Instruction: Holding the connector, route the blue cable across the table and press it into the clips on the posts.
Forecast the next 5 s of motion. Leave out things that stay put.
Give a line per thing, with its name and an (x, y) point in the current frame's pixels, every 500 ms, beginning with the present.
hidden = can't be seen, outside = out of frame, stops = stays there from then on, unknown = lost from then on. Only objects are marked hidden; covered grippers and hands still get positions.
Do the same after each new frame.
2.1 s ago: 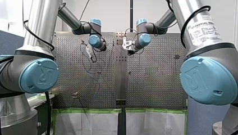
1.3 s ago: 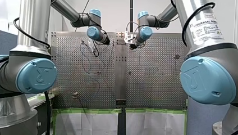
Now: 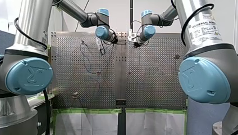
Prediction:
robot's left gripper: (117, 39) (121, 43) (123, 42) (121, 41) (121, 44) (122, 49) (119, 55) (120, 66) (121, 77) (126, 78) (125, 75)
robot's right gripper: (135, 45) (135, 45) (135, 45) (135, 45) (135, 46) (135, 50) (138, 55) (139, 68) (142, 70) (143, 72) (144, 72)

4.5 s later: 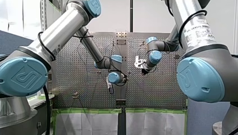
robot's left gripper: (126, 78) (125, 75) (125, 73) (119, 75) (119, 76) (122, 74) (127, 77) (134, 74) (143, 72) (145, 73) (142, 73)
robot's right gripper: (143, 72) (144, 72) (144, 73) (146, 72) (149, 73) (153, 74) stops

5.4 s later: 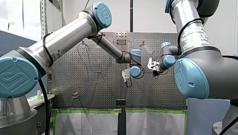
robot's left gripper: (139, 71) (141, 74) (142, 73) (141, 68) (140, 55) (141, 53) (141, 47) (141, 43) (138, 44) (137, 47) (138, 50)
robot's right gripper: (154, 74) (154, 74) (154, 74) (152, 65) (152, 54) (151, 43) (151, 42) (151, 41) (152, 42) (153, 43) (153, 43)

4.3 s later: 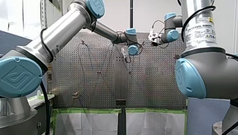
robot's left gripper: (138, 46) (138, 49) (138, 51) (144, 54) (147, 51) (146, 43) (142, 44) (141, 50) (136, 56) (127, 62) (115, 67)

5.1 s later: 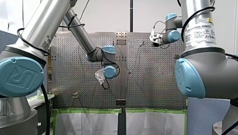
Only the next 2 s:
robot's left gripper: (113, 67) (103, 71) (95, 74) stops

